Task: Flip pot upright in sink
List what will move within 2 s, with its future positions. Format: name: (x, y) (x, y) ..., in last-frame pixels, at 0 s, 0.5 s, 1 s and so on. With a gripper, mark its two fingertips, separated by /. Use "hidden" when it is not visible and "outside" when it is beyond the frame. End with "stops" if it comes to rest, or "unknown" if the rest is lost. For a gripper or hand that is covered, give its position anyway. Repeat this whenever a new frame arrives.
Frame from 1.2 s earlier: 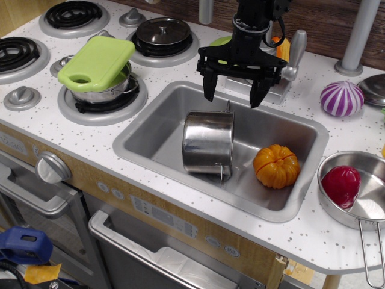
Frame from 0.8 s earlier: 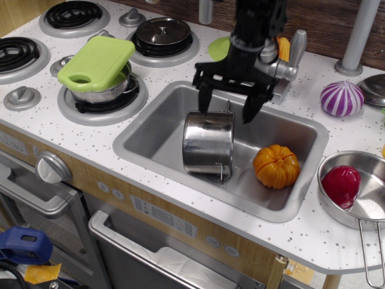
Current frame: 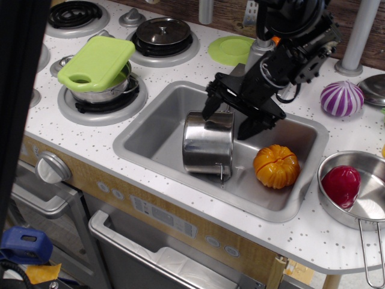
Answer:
stainless steel pot: (208, 143) (203, 142) (199, 143) (199, 146) (199, 150)
black robot gripper: (205, 119)/(240, 139) (194, 124)/(221, 137) (183, 128)/(204, 137) (173, 132)/(190, 138) (162, 136)/(175, 140)

